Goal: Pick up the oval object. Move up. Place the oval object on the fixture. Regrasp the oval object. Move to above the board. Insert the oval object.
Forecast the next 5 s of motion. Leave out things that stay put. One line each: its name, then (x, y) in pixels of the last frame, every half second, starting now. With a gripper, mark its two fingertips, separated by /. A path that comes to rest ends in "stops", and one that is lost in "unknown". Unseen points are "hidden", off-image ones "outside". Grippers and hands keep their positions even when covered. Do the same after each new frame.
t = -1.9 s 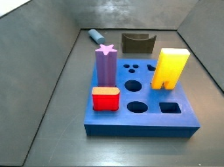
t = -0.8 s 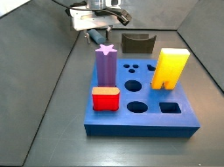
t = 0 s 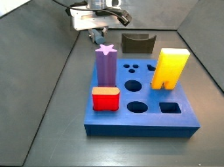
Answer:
light blue oval peg: (97, 36) (97, 35) (98, 22) (99, 10) hidden hidden hidden hidden (141, 1) (140, 3) (138, 21)
gripper: (103, 40)/(96, 42) (103, 39)/(96, 40) (104, 25)/(96, 27) (104, 13)/(95, 15) outside outside outside outside (148, 4)/(137, 5) (148, 4)/(137, 5) (146, 24)/(136, 24)

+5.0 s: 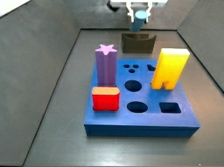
light blue oval peg: (138, 21) (138, 30) (138, 39) stops
gripper: (146, 24)/(136, 24) (145, 40)/(136, 40) (145, 40)/(136, 40) (155, 24)/(133, 25) outside (160, 2)/outside outside outside outside (149, 21)/(128, 20) (148, 37)/(128, 38)

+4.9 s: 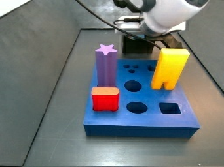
light blue oval peg: (138, 39) (138, 39) (139, 36) (144, 18) hidden hidden hidden hidden hidden (117, 4) (140, 29)
gripper: (148, 37)/(128, 37) (148, 37)/(128, 38) (148, 37)/(128, 38) (148, 23)/(139, 24) outside outside outside outside outside outside (156, 22)/(131, 21)

